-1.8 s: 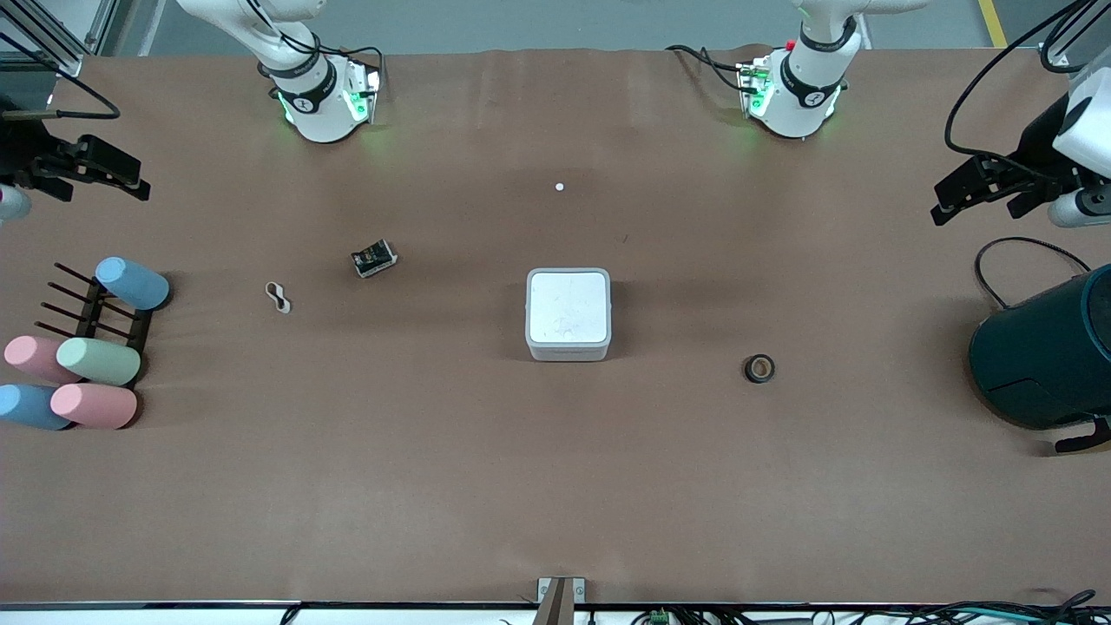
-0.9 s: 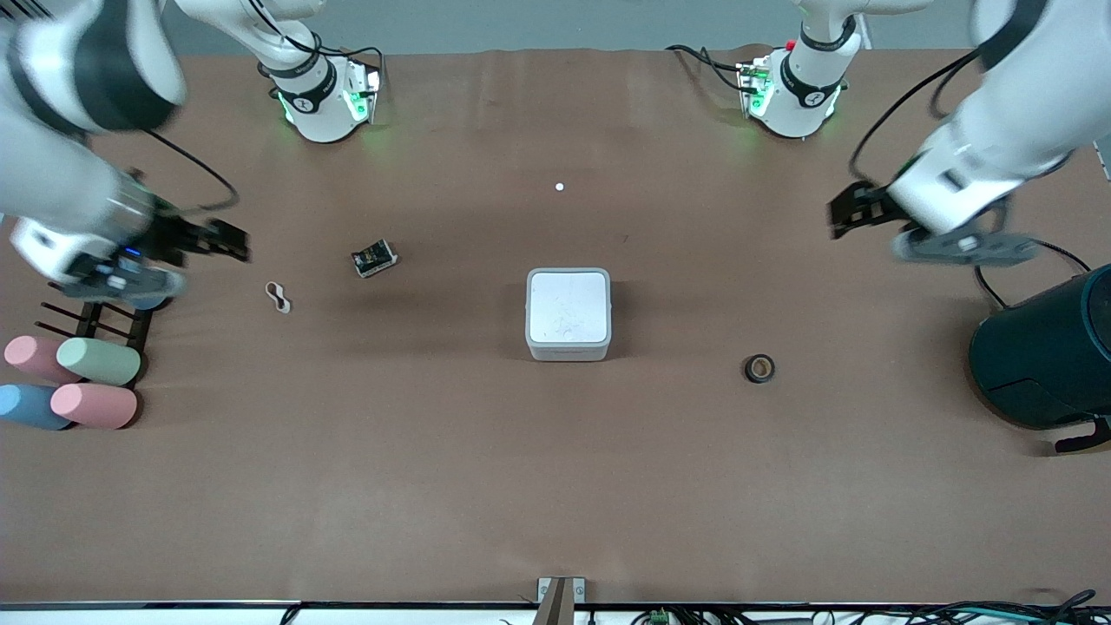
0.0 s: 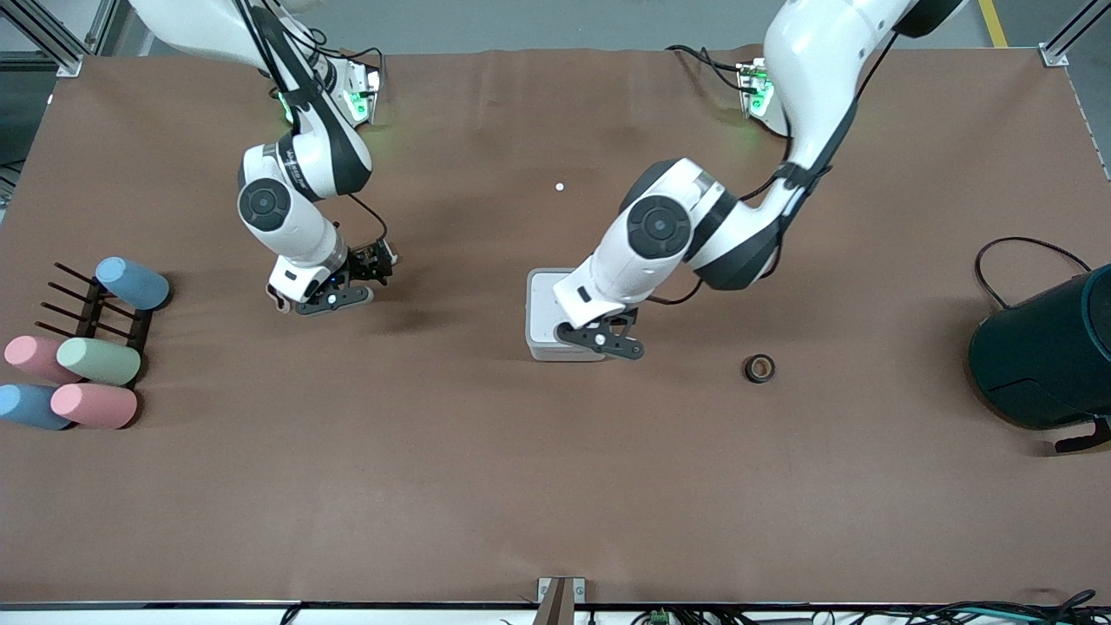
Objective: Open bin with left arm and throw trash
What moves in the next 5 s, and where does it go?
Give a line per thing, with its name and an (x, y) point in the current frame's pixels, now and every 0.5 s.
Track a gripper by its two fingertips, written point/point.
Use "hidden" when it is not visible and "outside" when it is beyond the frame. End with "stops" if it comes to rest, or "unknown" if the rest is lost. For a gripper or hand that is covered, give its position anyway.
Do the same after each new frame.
white bin lid: (568, 306) (568, 306) (568, 268) stops
small black box: (373, 259) (373, 259) (373, 259) (385, 269) (399, 280) (441, 297) (541, 319) (565, 314) (553, 318) stops
robot's left gripper: (583, 322)/(584, 322) (561, 332)/(562, 332) (647, 339)/(648, 339) (726, 374)/(752, 383) (736, 370)/(780, 389) (742, 361)/(780, 379) (754, 364)/(775, 374) (732, 372)/(755, 381) (679, 359)/(703, 366) (625, 335)/(649, 339) (592, 317)/(616, 320)
robot's right gripper: (338, 293)/(381, 282) (348, 277)/(390, 265) (354, 270)/(394, 258) (361, 268)/(391, 259) (368, 275)/(392, 271) (418, 301)/(445, 305) (521, 328)/(548, 334) (551, 315)/(577, 319) (529, 320)/(566, 329) (518, 305)/(565, 316) (461, 316)/(508, 335)

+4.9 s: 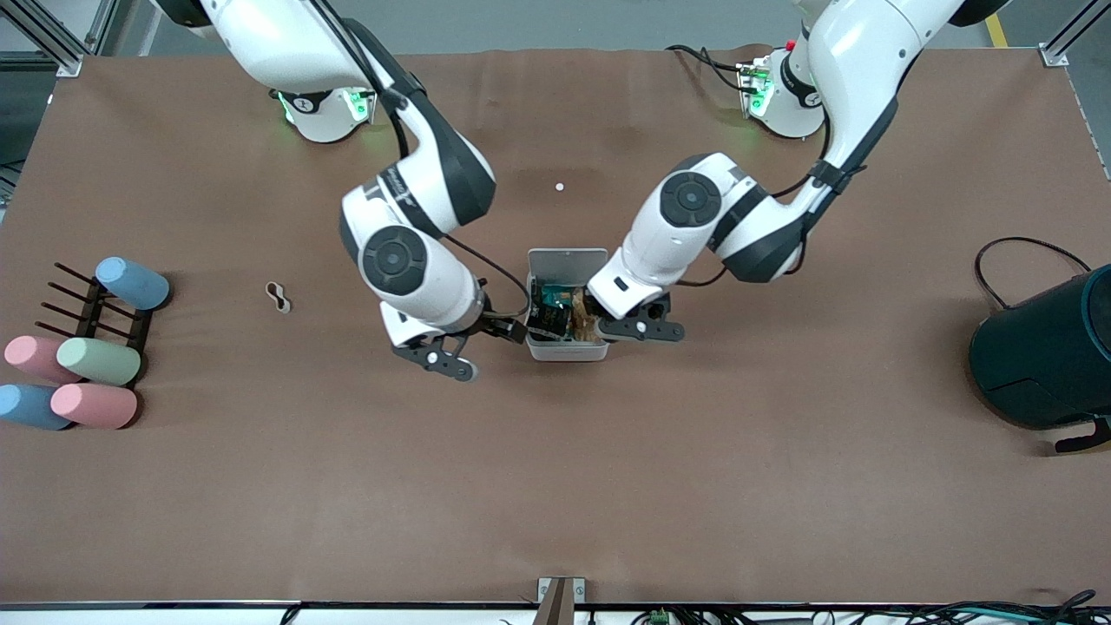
white looped band: (278, 297) (278, 297) (278, 297) (278, 297) (278, 297) (282, 298) (332, 303) (434, 313) (516, 321) hidden hidden
robot's left gripper: (598, 321)/(621, 323) (581, 309)/(610, 311) (592, 313)/(642, 316) (666, 346)/(721, 341) (812, 345)/(873, 339) (913, 297)/(983, 295) (961, 235)/(1035, 231) (984, 230)/(1058, 225) stops
robot's right gripper: (465, 317)/(513, 335) (378, 316)/(424, 333) (250, 323)/(295, 327) (238, 318)/(280, 310) (257, 305)/(292, 294) (275, 299)/(280, 297) (320, 305)/(322, 305) (419, 305)/(422, 306) (524, 327)/(526, 328) (559, 304)/(562, 306) (558, 306)/(561, 307)

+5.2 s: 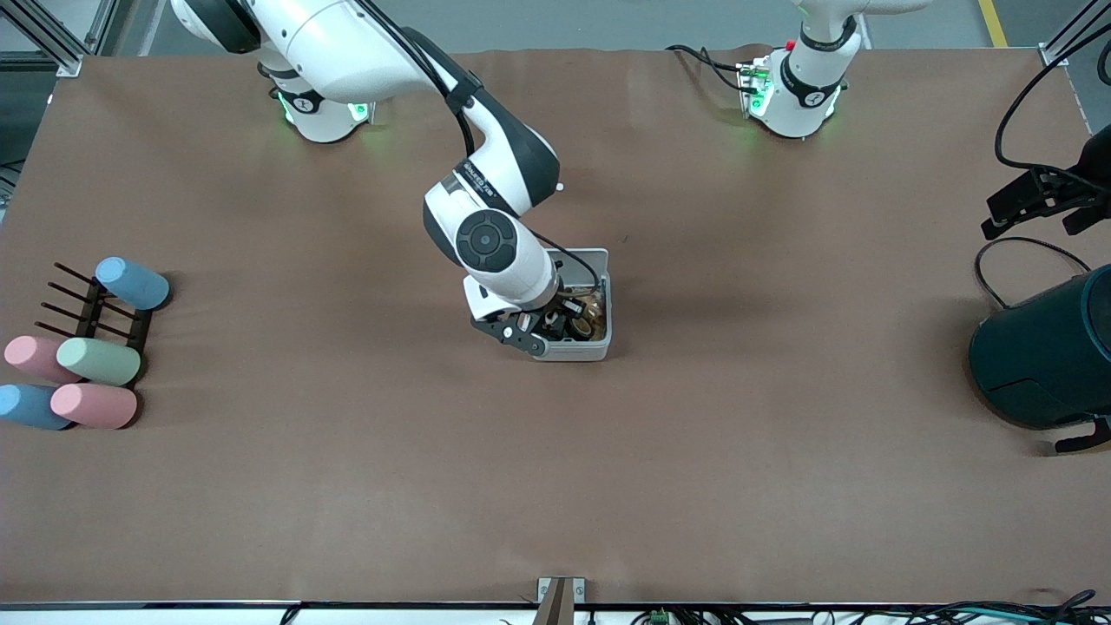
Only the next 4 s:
robot's right gripper: (557, 306)/(562, 308) (551, 307)/(568, 314) (536, 304)/(558, 314) (510, 282)/(533, 293) (381, 267)/(407, 278) (189, 210)/(226, 215) (116, 174)/(163, 172) (68, 184)/(136, 181) (49, 194)/(122, 194)

